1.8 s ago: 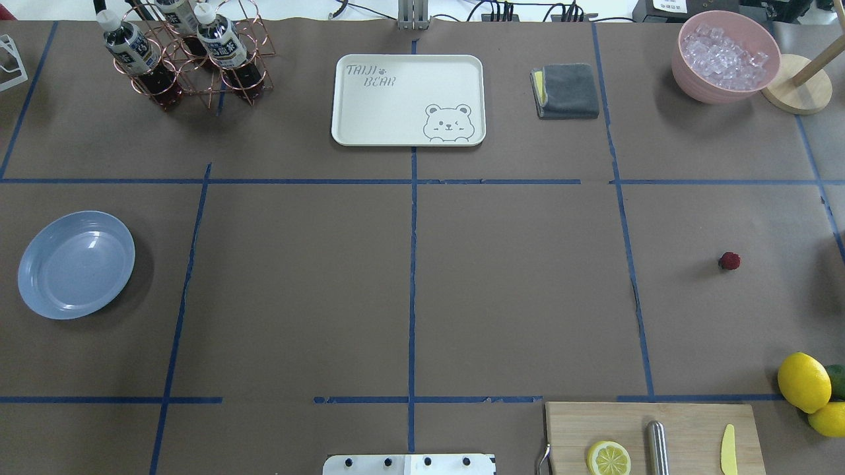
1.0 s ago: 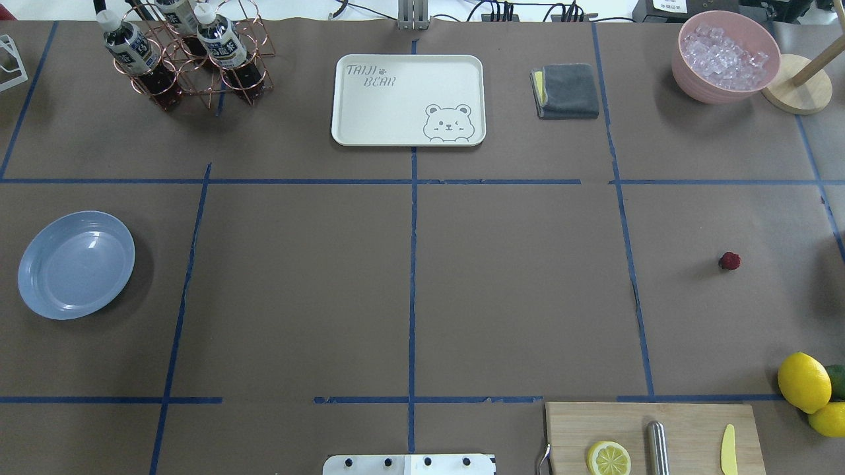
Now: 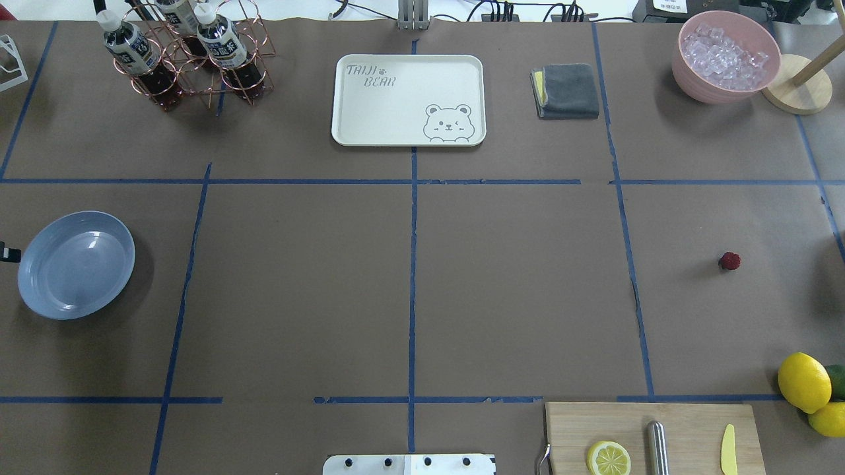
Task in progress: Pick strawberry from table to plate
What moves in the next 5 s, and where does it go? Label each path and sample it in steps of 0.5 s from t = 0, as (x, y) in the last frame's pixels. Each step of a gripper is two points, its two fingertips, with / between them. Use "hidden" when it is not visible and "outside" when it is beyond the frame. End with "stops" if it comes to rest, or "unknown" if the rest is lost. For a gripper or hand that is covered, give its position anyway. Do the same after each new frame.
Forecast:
blue plate: (77, 265) (77, 265) (79, 264) (136, 234) (192, 203) (249, 173) (387, 244) (419, 278) (415, 276) (411, 270) (411, 270)
robot's left gripper: outside/(16, 259) outside/(36, 266) (13, 271)/(42, 268) (30, 270)/(32, 270) (59, 246)/(61, 246) (185, 184)/(187, 183) (339, 263)/(342, 262) (372, 304)/(374, 303) (358, 285)/(361, 284) (335, 276)/(369, 261) (293, 233)/(343, 215)
robot's right gripper: outside outside outside outside outside outside outside outside outside outside (803, 166)/outside

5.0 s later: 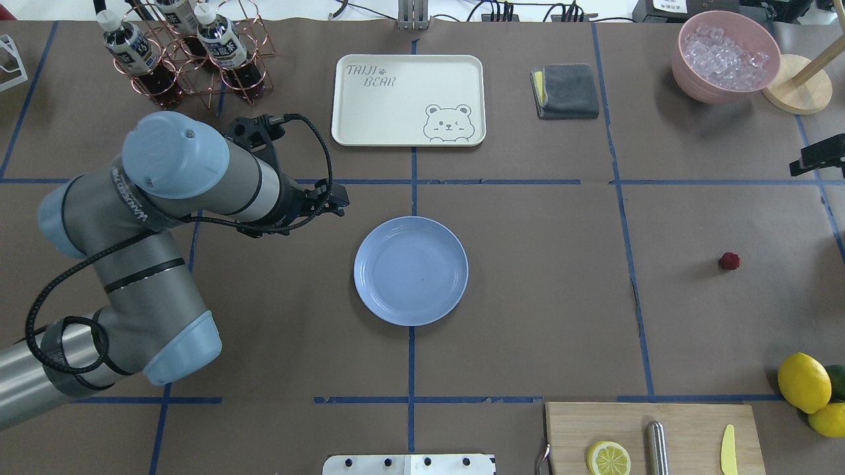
red strawberry: (729, 261) (729, 261) (729, 261) (729, 261) (722, 257) (694, 250) (596, 235) (503, 230) (434, 248) (423, 258) (413, 267)
robot's left gripper: (290, 229)/(340, 211) (250, 188)/(304, 171) (242, 181)/(297, 165) (242, 181)/(297, 164) (242, 179)/(297, 162) (194, 136)/(252, 118) (106, 102)/(171, 102) (9, 103)/(75, 117) outside/(6, 132) outside outside
robot's right gripper: (794, 171)/(842, 173) (727, 217)/(773, 220) (708, 249)/(754, 251) (709, 255)/(741, 256) (718, 257)/(734, 258) (699, 243)/(714, 243) (604, 202)/(621, 204) (490, 226)/(507, 228) (420, 243)/(437, 244) (400, 258)/(416, 259) (394, 260)/(422, 262)

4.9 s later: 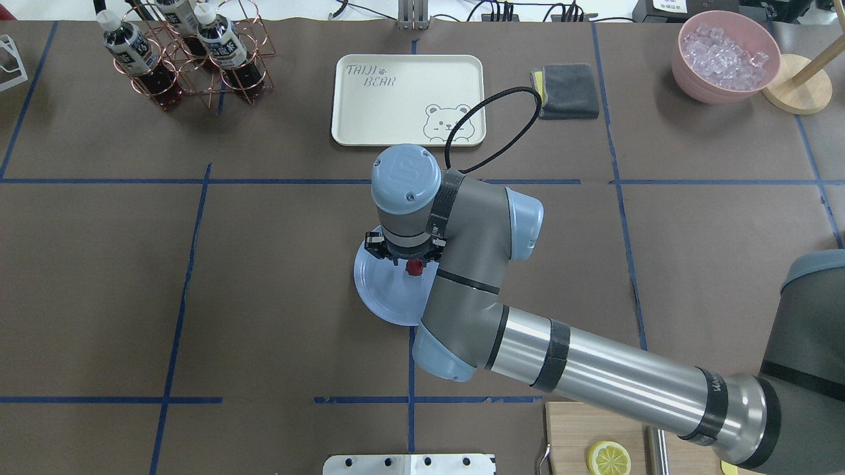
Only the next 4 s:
robot's right gripper: (399, 261)/(420, 262) (388, 226)/(441, 233) (548, 162)/(603, 165) (737, 154)/(789, 146) outside outside stops

